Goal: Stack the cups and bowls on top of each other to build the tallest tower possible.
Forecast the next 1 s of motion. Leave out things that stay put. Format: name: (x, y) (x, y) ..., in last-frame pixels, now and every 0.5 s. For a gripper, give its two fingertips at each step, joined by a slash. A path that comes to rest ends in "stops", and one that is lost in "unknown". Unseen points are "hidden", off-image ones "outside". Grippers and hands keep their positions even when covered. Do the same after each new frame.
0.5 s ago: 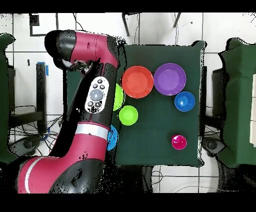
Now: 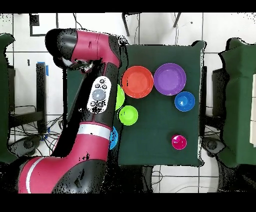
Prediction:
gripper: (87, 64)/(92, 71) (91, 70)/(96, 77) (98, 84)/(102, 92)

